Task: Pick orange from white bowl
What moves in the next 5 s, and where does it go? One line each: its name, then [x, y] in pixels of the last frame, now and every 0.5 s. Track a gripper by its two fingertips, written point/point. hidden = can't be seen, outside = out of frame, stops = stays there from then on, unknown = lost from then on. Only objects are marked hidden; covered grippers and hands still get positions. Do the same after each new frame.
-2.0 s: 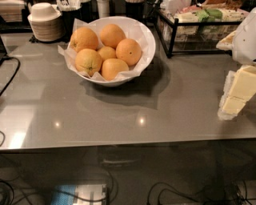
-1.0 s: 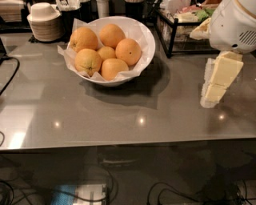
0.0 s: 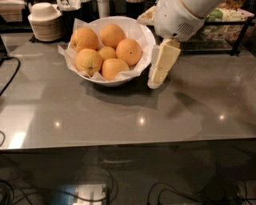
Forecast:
robot gripper: [152, 86]/[138, 20] [129, 83]/[117, 21] [104, 77]/[90, 21] [87, 69]/[73, 17] [90, 65]/[80, 11] [92, 59]/[84, 6] [89, 49]/[83, 3] [85, 41]/[80, 1] [83, 41]/[80, 2] [83, 45]/[80, 5] [82, 50]/[81, 10]

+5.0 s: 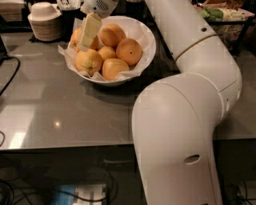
robot gripper: [82, 50]/[81, 10] [82, 54]/[83, 18] [82, 54]/[83, 23] [81, 54]/[82, 27] [80, 52]/[80, 31] [80, 53]/[80, 31] [80, 53]/[80, 31] [80, 53]/[80, 31] [80, 53]/[80, 31] [81, 53]/[81, 28] [81, 55]/[83, 20]

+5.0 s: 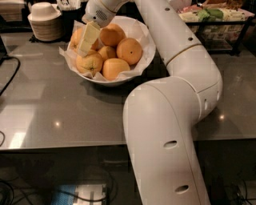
robot gripper: [81, 55]/[83, 20] [76, 47]/[76, 9] [74, 44]/[73, 6] [73, 40]/[73, 20] [73, 40]/[75, 19] [74, 40]/[78, 10] [74, 42]/[79, 12] [76, 46]/[82, 18] [78, 48]/[85, 21] [78, 49]/[86, 23] [76, 50]/[84, 25]

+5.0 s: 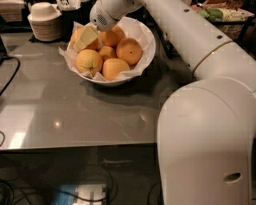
large orange: [84, 40] [84, 40] [84, 40] [83, 40] [82, 38] [82, 30] [91, 22] [106, 36] [111, 41] stops
robot gripper: [76, 50]/[84, 25] [73, 52]/[81, 27] [72, 53]/[81, 30] [72, 51]/[80, 31] [70, 48]/[79, 29] [69, 39]/[80, 18] [75, 29]/[87, 9] [99, 13]/[104, 5] [112, 6]/[114, 2] stops

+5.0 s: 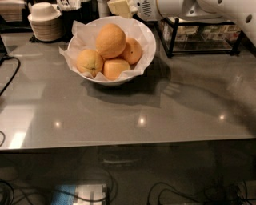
robot gripper: [110, 6]/[112, 2] [101, 19]/[113, 1] [97, 24]/[113, 0] [95, 25]/[109, 0] [99, 36]/[110, 2] [101, 49]/[112, 8] [100, 58]/[112, 22] [98, 55]/[109, 25] [98, 52]/[108, 29] [98, 54]/[109, 28] [99, 56]/[109, 26]

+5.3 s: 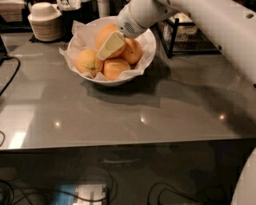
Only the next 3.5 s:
large orange: [111, 41] [111, 41] [111, 41] [107, 37] [103, 24] [95, 15] [86, 19] [84, 26]
robot gripper: [100, 57]/[110, 25] [100, 56]/[110, 27] [100, 54]/[109, 30] [96, 50]/[106, 23] [90, 38]/[101, 7] [79, 36]/[94, 2] [71, 44]/[85, 0] [68, 53]/[83, 2]

